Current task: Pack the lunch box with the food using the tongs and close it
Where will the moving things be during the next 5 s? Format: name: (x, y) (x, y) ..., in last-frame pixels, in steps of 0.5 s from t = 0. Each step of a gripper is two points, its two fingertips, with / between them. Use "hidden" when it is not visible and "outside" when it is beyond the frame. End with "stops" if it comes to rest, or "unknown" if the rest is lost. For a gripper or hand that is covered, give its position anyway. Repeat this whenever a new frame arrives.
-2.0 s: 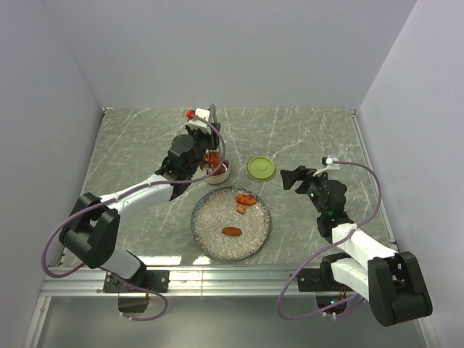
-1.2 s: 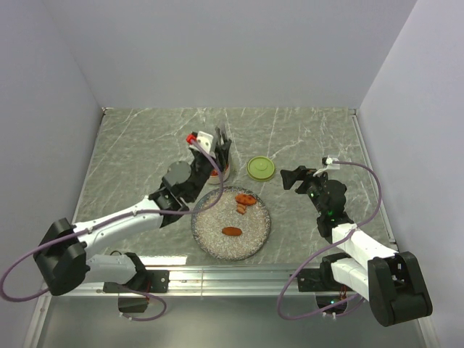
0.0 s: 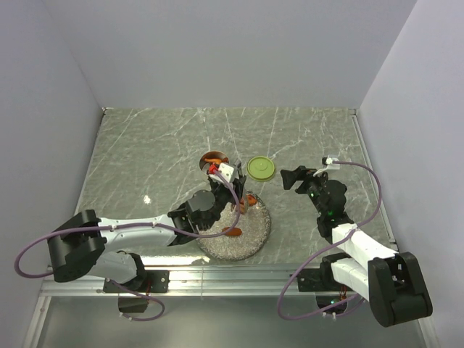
metal tongs: (240, 189) (239, 188) (234, 184) (212, 157) (211, 134) (213, 137) (211, 140) (227, 169) (237, 182) (240, 187) (244, 192)
small striped meat piece: (241, 209) (239, 209) (233, 207) (214, 181) (212, 158) (215, 163) (215, 164) hidden (215, 165) stops
robot's left gripper: (236, 172)/(246, 176) (239, 173)/(246, 176) (235, 171)/(240, 173) (209, 144)/(216, 145) (208, 121)/(215, 122) (210, 123)/(220, 125) (207, 125)/(217, 127) (223, 153)/(233, 157) (237, 168)/(245, 176) (243, 174)/(247, 184) (251, 183)/(252, 194)

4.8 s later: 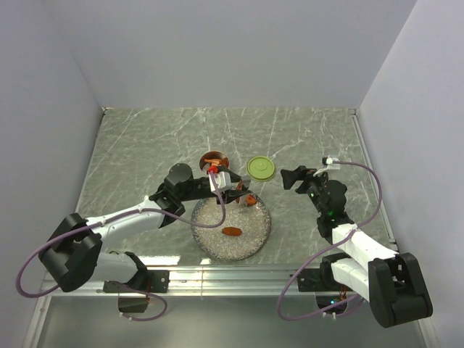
metal tongs: (243, 192) (247, 191) (250, 189) (248, 185) (234, 166) (217, 142) (206, 131) (202, 131) (202, 131) (207, 136) (212, 158)
orange chicken wing: (246, 199) (246, 199) (246, 199) (243, 196) (229, 183) (214, 165) (206, 158) (206, 159) (211, 161) stops
robot's left gripper: (249, 180)/(250, 191) (253, 181)/(254, 191) (257, 179)/(257, 189) (258, 180)/(258, 185) (235, 151)/(238, 155) (209, 121)/(214, 123) (201, 117)/(206, 118) (200, 116)/(207, 118) (198, 117)/(207, 119) (198, 117)/(206, 119) (208, 148)/(215, 151)

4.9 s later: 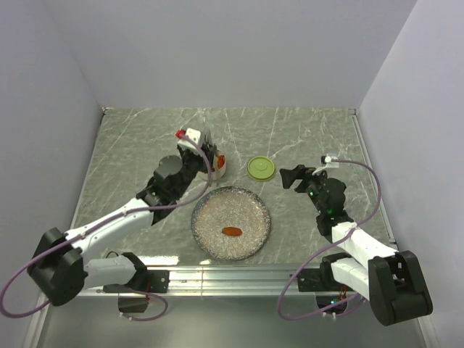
metal tongs: (212, 154) (215, 187) (218, 209) (222, 215) (229, 222) (233, 219) (232, 211) (227, 187) (217, 143) (209, 131) (208, 131)
reddish-brown sausage: (232, 231) (232, 231) (232, 231) (232, 232) (233, 232) (232, 230) (229, 224) (223, 201) (216, 166) (209, 156) (208, 157)
robot's left gripper: (207, 143)/(215, 146) (210, 175)/(218, 177) (213, 193)/(221, 196) (218, 202)/(225, 209) (233, 211)/(238, 220) (235, 207)/(239, 217) (240, 206)/(243, 212) (230, 174)/(234, 179) (216, 128)/(220, 131) (209, 116)/(214, 118) (207, 119)/(212, 120)

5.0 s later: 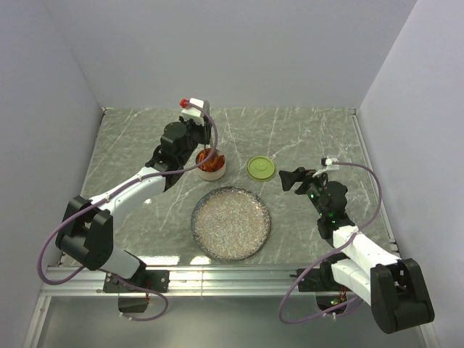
metal tongs: (208, 131) (208, 132) (208, 133) (196, 132) (177, 147) (172, 167) (171, 182) (169, 187) (167, 191) (165, 195) (165, 195)
robot's left gripper: (207, 119)/(212, 121) (206, 120)/(213, 122) (206, 120)/(214, 123) (199, 119)/(205, 121) (171, 133)/(178, 133) (167, 151)/(174, 152) (170, 165)/(177, 165) (168, 178)/(177, 178) (154, 176)/(177, 174) (139, 156)/(165, 150) (148, 150)/(173, 147)
robot's right gripper: (280, 171)/(299, 170) (280, 171)/(299, 170) (280, 171)/(299, 171) (280, 171)/(299, 171) (278, 171)/(297, 171) (276, 169)/(295, 169) (276, 168)/(295, 168) (276, 168)/(295, 168) (276, 168)/(295, 167) (276, 164)/(294, 165) (272, 161)/(284, 163)

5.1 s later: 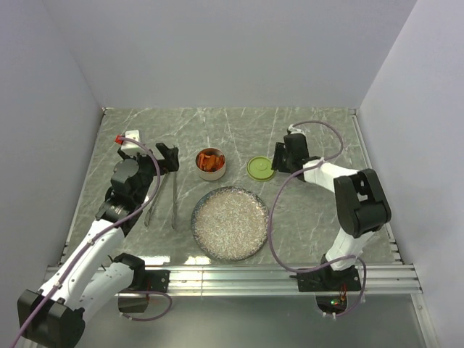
round green lid: (261, 168) (262, 170) (263, 171) (262, 170) (256, 167) (249, 170) (245, 170) (242, 170) (241, 171) (244, 176) (245, 175)
robot's left gripper: (151, 150)/(176, 148) (155, 152)/(179, 151) (155, 153)/(179, 152) (172, 150)/(194, 154) (220, 162)/(234, 175) (234, 167)/(247, 180) (246, 173)/(248, 175) (238, 175)/(241, 178) (241, 174)/(244, 177) (245, 181)/(246, 184) (245, 183)/(246, 185)
robot's right gripper: (272, 164)/(283, 166) (270, 166)/(279, 167) (271, 165)/(271, 165) (284, 172)/(284, 172) (270, 166)/(270, 166) (261, 166)/(261, 166) (260, 167)/(263, 167) (259, 166)/(278, 164) (251, 168)/(265, 167) (249, 169)/(259, 169) (259, 171)/(259, 171)

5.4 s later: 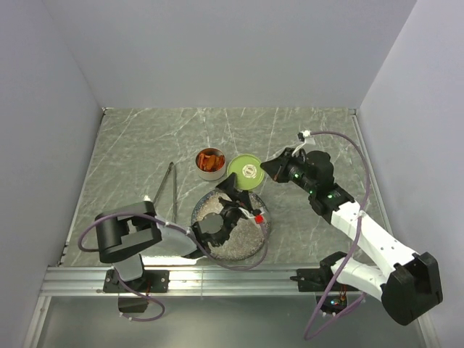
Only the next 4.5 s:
round green lid: (246, 172) (247, 166) (233, 156) (214, 152) (209, 156) stops
robot's left gripper: (236, 174)/(248, 188) (179, 129)/(209, 140) (187, 146)/(205, 147) (171, 146)/(191, 143) (172, 151)/(192, 147) (173, 153)/(193, 150) (174, 154)/(194, 151) (174, 154)/(194, 152) stops
robot's right gripper: (262, 164)/(262, 164) (266, 159)/(266, 159) (247, 149)/(247, 149) (226, 146)/(226, 146) (222, 150)/(222, 150) (224, 150)/(224, 150) (225, 152)/(225, 152) (224, 153)/(224, 153) (223, 153)/(224, 153) (218, 156)/(226, 156)

